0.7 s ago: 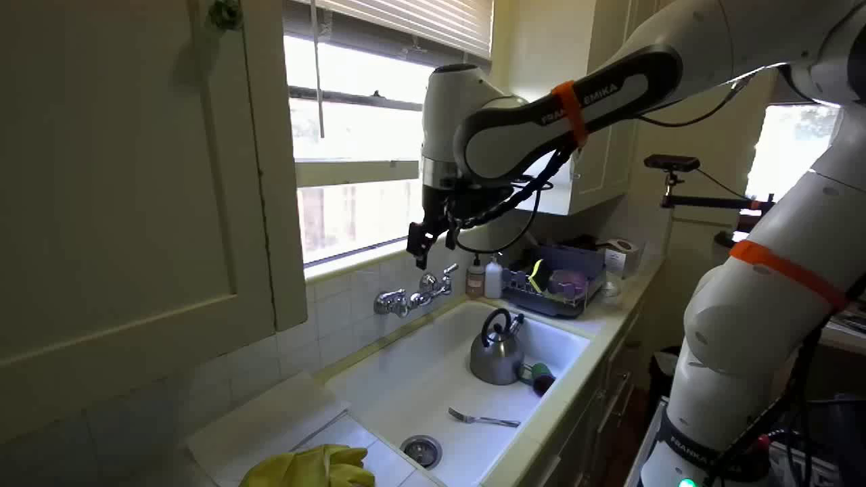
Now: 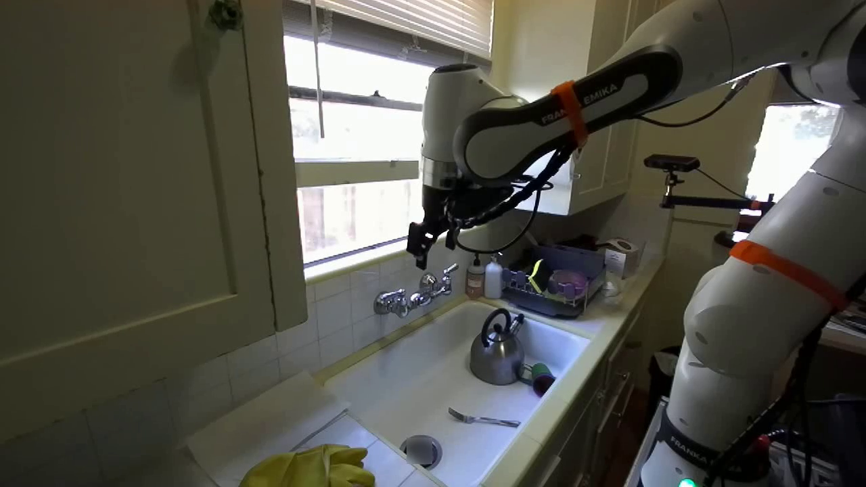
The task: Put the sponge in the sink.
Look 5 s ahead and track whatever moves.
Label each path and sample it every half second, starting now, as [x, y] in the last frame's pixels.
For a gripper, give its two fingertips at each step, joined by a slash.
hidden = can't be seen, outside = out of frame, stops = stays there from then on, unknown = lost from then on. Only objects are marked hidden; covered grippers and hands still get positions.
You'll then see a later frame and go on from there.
gripper: [450, 248]/[423, 266] [458, 248]/[430, 266] [493, 265]/[464, 280] [525, 274]/[496, 284] [549, 273]/[521, 281] [548, 273]/[521, 281] [562, 272]/[535, 277] [563, 270]/[539, 270] [551, 272]/[527, 270] [541, 277]/[526, 275] [537, 273]/[534, 273]

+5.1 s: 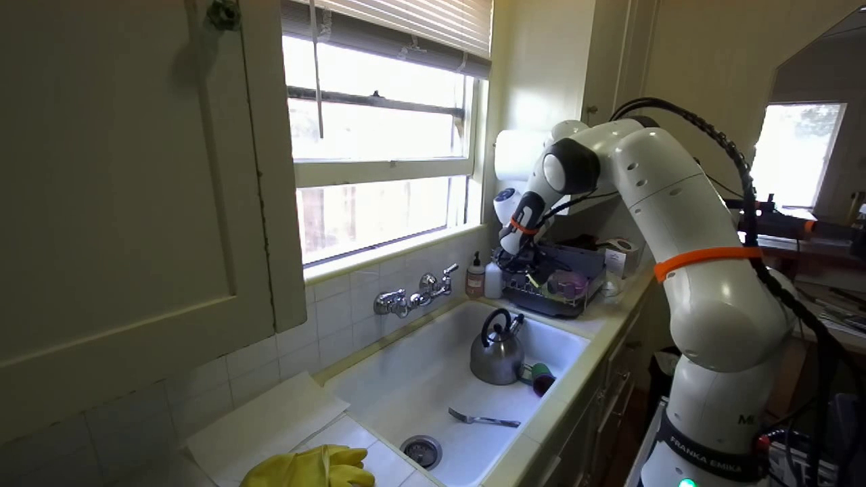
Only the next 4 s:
yellow sponge: [533, 281] [532, 270] [514, 276] [495, 284] [482, 298] [475, 331] [484, 371] [492, 403] [492, 403]
gripper: [537, 270]/[535, 270] [537, 258]/[535, 258] [517, 257]/[515, 256] [495, 273]/[493, 273] [485, 295]/[483, 295] [482, 303]/[476, 305] [496, 294]/[479, 302] [509, 292]/[488, 301] [511, 288]/[490, 296]

